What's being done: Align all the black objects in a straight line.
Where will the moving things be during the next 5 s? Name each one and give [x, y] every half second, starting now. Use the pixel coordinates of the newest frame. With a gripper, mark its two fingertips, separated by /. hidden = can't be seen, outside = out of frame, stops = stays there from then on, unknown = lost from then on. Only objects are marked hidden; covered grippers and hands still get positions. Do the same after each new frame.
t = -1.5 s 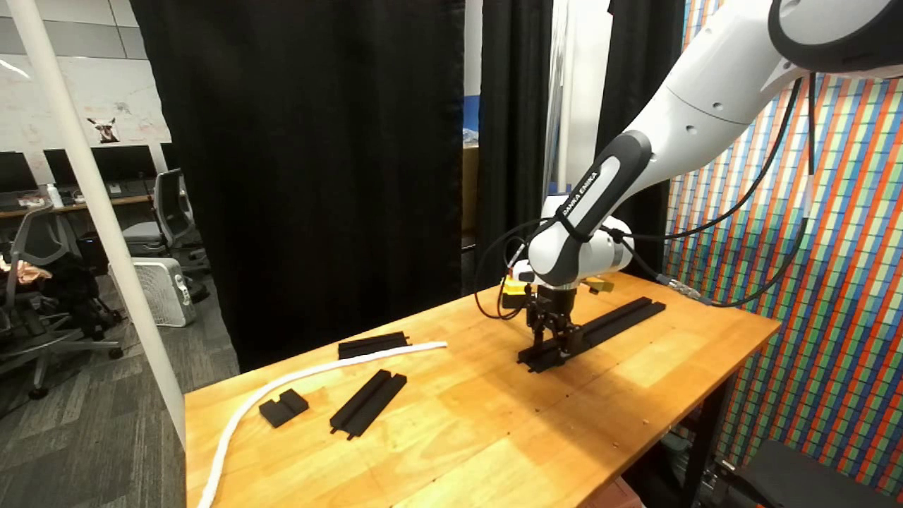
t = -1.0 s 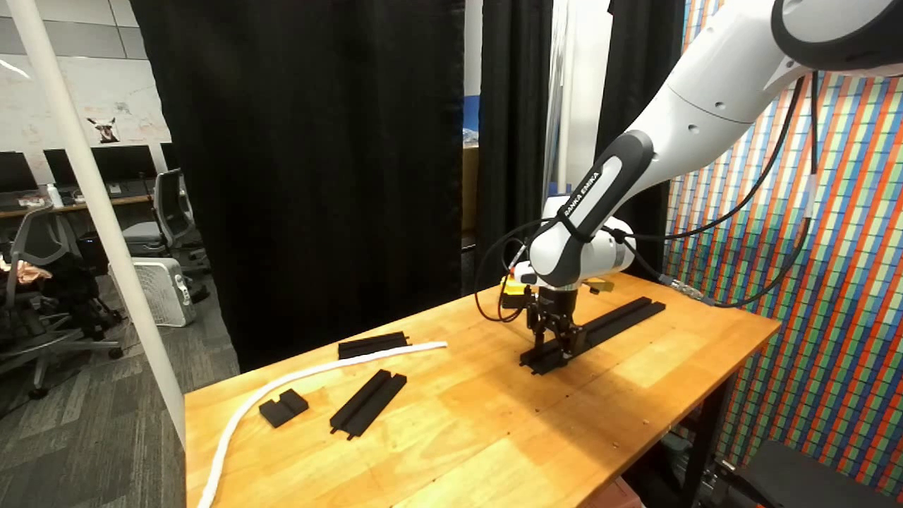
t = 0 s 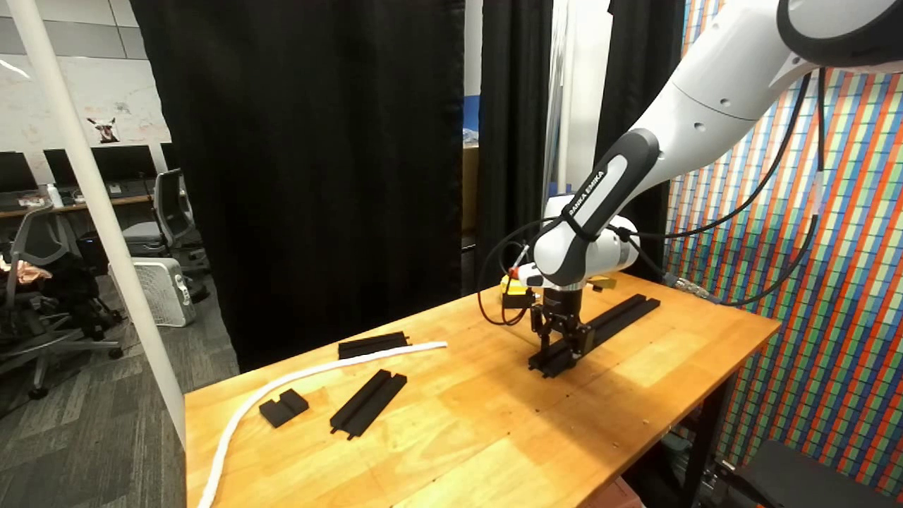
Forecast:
gripper: [547, 353]/[571, 365] [551, 353]/[583, 366] [554, 352]/[590, 367] [557, 347]/[592, 362] [539, 339]/[571, 356] [511, 335]/[542, 354] [475, 315]/[502, 338] [441, 320]/[470, 345] [399, 340]/[429, 366] [372, 362]/[404, 386] [360, 376]/[394, 398]

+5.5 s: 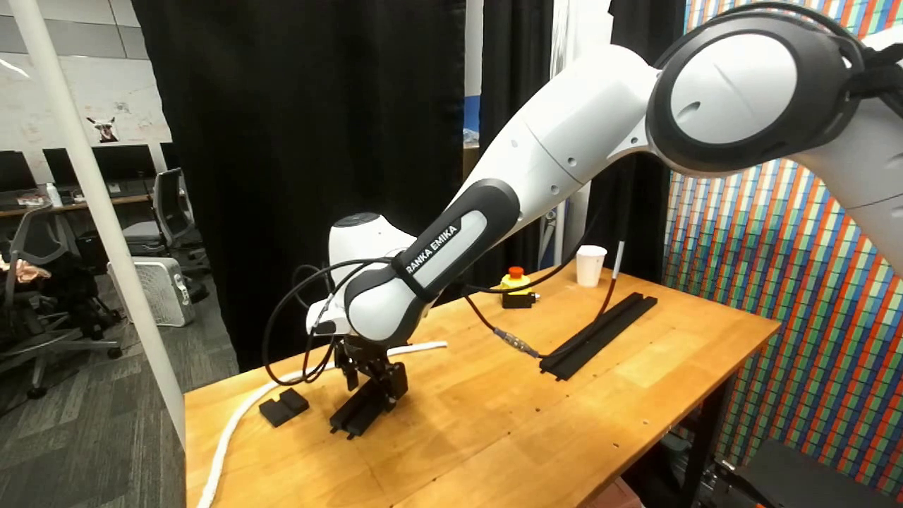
black track piece: [368, 404] [369, 404] [380, 400] [403, 390] [437, 381] [472, 379] [499, 383] [513, 385] [520, 385] [527, 385] [530, 385]
gripper: [355, 387]/[390, 406] [357, 395]/[387, 409] [366, 394]/[392, 406] [392, 383]/[414, 395] [428, 373]/[449, 386] [463, 373]/[483, 388] [489, 378]/[510, 395] [505, 378]/[527, 396] [515, 380]/[537, 397] stops

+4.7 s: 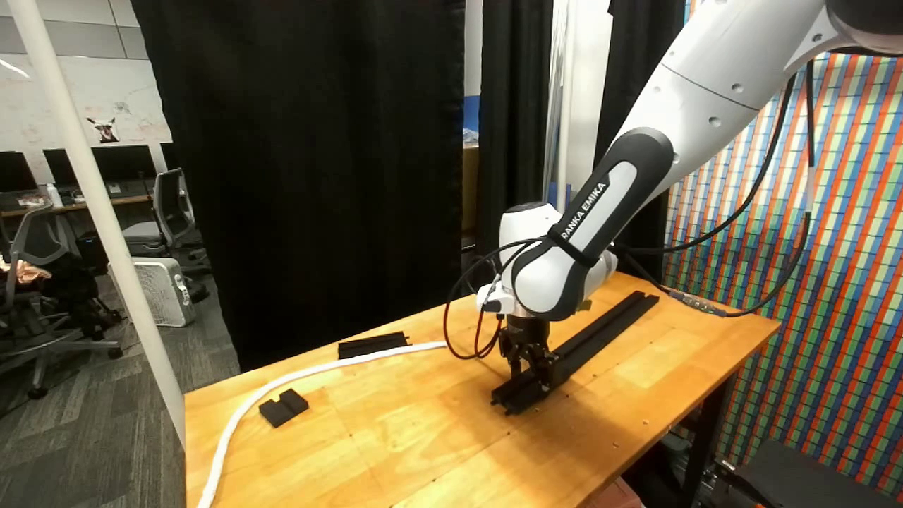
gripper: [517, 379]/[542, 396] [516, 378]/[542, 394] [517, 378]/[543, 394] [518, 377]/[543, 394] [519, 374]/[548, 393] [519, 371]/[552, 394] [528, 345]/[556, 369] [563, 307]/[578, 328] [621, 310]/[623, 330] [705, 323]/[691, 340] [774, 288]/[740, 291]

